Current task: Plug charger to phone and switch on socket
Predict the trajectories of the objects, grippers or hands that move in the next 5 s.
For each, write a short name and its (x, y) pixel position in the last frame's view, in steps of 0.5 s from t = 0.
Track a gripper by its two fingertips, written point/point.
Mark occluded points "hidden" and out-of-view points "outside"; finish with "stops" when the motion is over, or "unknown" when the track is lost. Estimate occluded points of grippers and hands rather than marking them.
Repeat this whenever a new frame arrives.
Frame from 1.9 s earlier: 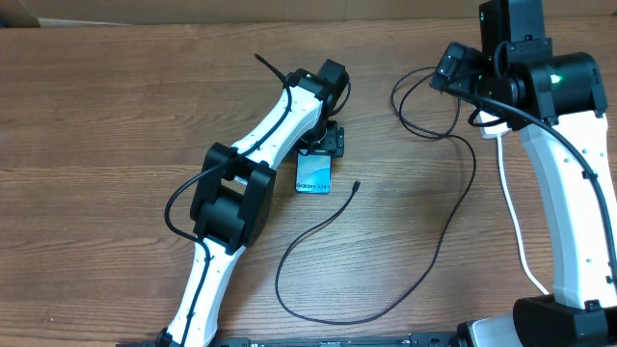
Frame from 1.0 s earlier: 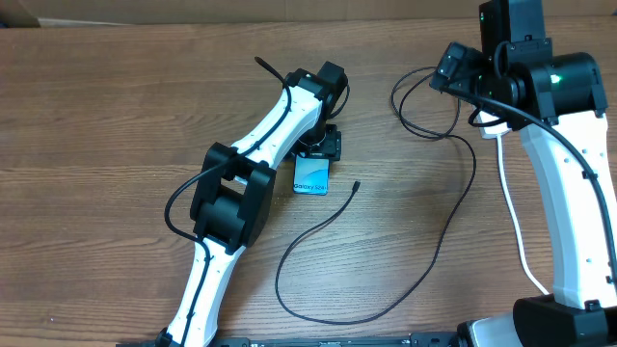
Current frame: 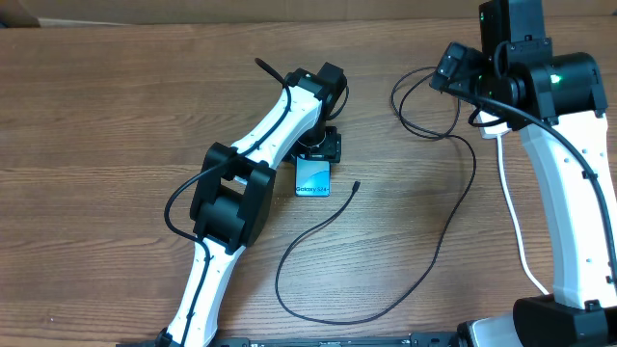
blue Galaxy phone: (313, 162) (313, 162) (313, 162) (313, 162) (315, 154) (319, 135) (323, 113) (320, 92) (321, 90) (321, 89) hidden
robot's left gripper: (297, 163)/(330, 164) (295, 165)/(333, 166) (297, 166)/(330, 167) (298, 166)/(329, 167) (302, 159)/(332, 158) (299, 149)/(326, 139) (315, 121)/(331, 100) (315, 104)/(323, 75) (317, 102)/(324, 71) stops
robot's right gripper: (445, 73)/(499, 96) (445, 73)/(499, 96) (445, 73)/(499, 96) (445, 73)/(499, 96) (445, 73)/(499, 96) (445, 73)/(499, 96) (421, 62)/(470, 86) (376, 72)/(418, 93) (323, 82)/(370, 94) (313, 90)/(353, 98) (313, 92)/(361, 101)

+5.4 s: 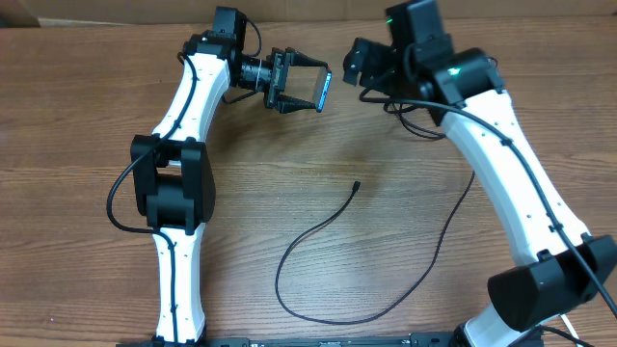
robot's right gripper: (348, 64)/(393, 78) (303, 82)/(353, 91) (400, 63)/(444, 86) (313, 80)/(356, 84) (302, 89)/(347, 95) (313, 90)/(342, 96) (319, 87)/(337, 91) (322, 87)/(334, 90) (323, 87)/(333, 89) stops

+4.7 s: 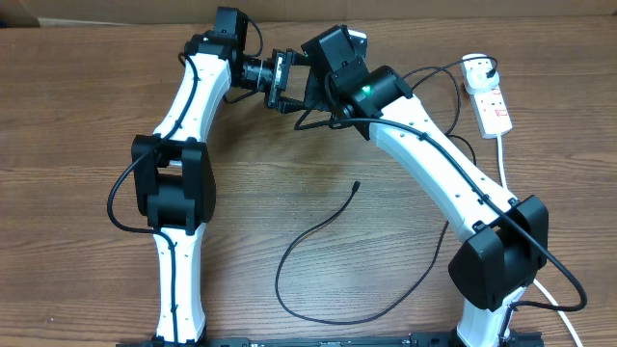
blue Galaxy phone: hidden hidden hidden hidden hidden hidden (340, 33) (319, 33) (307, 35) (302, 35) (298, 33)
robot's left gripper: (319, 102)/(325, 69) (319, 101)/(325, 69) (320, 94)/(326, 61) (323, 78)/(332, 36) (306, 70)/(317, 33) (267, 61)/(284, 31) (285, 63)/(303, 20) (295, 56)/(301, 14) (299, 50)/(302, 14) (300, 44)/(302, 21) (299, 38)/(299, 27)
robot's right gripper: (325, 88)/(331, 89) (328, 89)/(329, 90) (330, 87)/(330, 87) (335, 84)/(335, 84) (349, 80)/(349, 80) (374, 55)/(374, 55) (357, 38)/(357, 38) (336, 36)/(336, 37) (325, 40)/(325, 40) (318, 43)/(318, 43) (314, 41)/(315, 45)

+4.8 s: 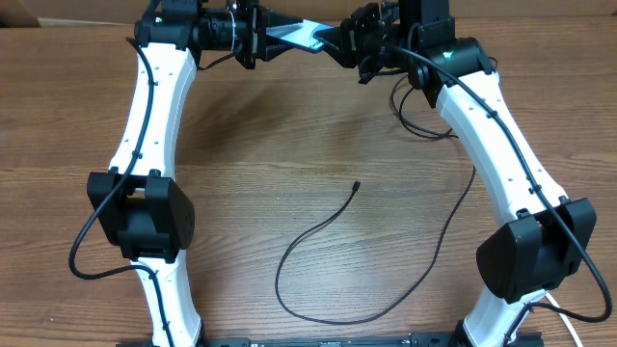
blue Galaxy phone: (300, 35) (294, 30) (282, 31) (256, 44) (249, 57) (250, 70) (241, 80) stops
robot's left gripper: (299, 40)/(300, 25) (298, 31)/(298, 31) (291, 30)/(291, 30) (248, 45)/(248, 45) (255, 57)/(255, 57) (245, 71)/(246, 71) (243, 80)/(244, 80) (239, 80)/(239, 80) stops
robot's right gripper: (318, 41)/(318, 42) (307, 40)/(309, 47) (291, 37)/(313, 80) (363, 66)/(397, 100) (393, 87)/(435, 112) (403, 86)/(446, 111) (395, 110)/(436, 132) (364, 163)/(387, 176) (351, 190)/(366, 198) (346, 198)/(358, 207) (349, 195)/(354, 199)

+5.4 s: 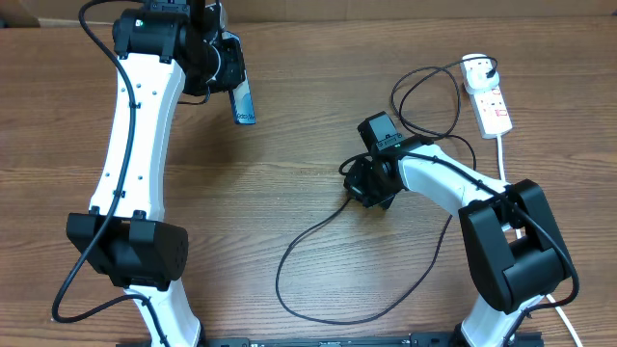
blue Galaxy phone: (239, 77) (247, 64) (243, 49) (230, 37) (232, 40) (225, 45) (223, 48) stops
black charger cable plug: (354, 187) (339, 175) (317, 158) (288, 144) (287, 136) (310, 141) (335, 160) (351, 171) stops
robot's left gripper: (238, 80)/(238, 80) (239, 76)/(240, 76) (242, 47)/(242, 47) (229, 34)/(229, 34) (231, 37)/(231, 37) (224, 44)/(224, 44) (221, 47)/(221, 47) stops
robot's right gripper: (353, 195)/(353, 195) (351, 194)/(351, 194) (317, 166)/(317, 166) (287, 160)/(287, 160) (286, 149)/(286, 149) (322, 154)/(322, 154) (352, 173)/(352, 173) (350, 170)/(355, 173) (354, 165)/(362, 170) (345, 172)/(352, 177) (351, 170)/(357, 175)

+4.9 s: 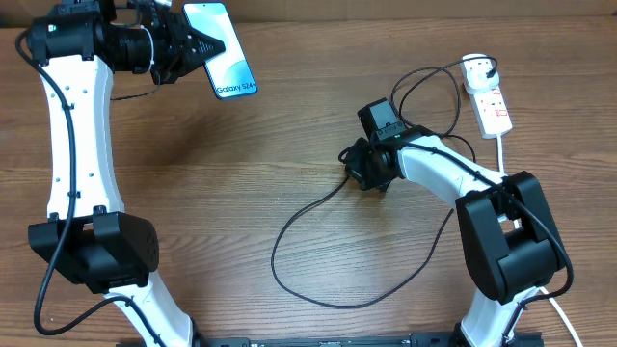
blue Galaxy phone: (221, 51) (221, 51) (221, 52) (221, 53) (221, 53) (229, 40) (238, 41) (247, 47) (244, 50) (244, 53) (246, 55)
black charger cable plug: (351, 171) (351, 171) (351, 171) (350, 169) (341, 163) (297, 121) (277, 128) (280, 120) (281, 125) (272, 127) (263, 127)
robot's left gripper: (220, 49)/(220, 49) (220, 50)/(221, 49) (221, 51)/(221, 51) (221, 51)/(221, 51) (221, 51)/(221, 51) (229, 38)/(229, 38) (239, 41)/(239, 41) (246, 46)/(246, 46) (244, 48)/(244, 47) (244, 51)/(244, 51) (245, 54)/(245, 54)
robot's right gripper: (350, 171)/(356, 175) (352, 170)/(354, 172) (352, 171)/(354, 172) (350, 172)/(350, 172) (339, 166)/(339, 166) (296, 134)/(296, 134) (279, 141)/(279, 141) (280, 135)/(280, 135) (289, 146)/(289, 146) (277, 137)/(277, 137) (259, 143)/(259, 143)

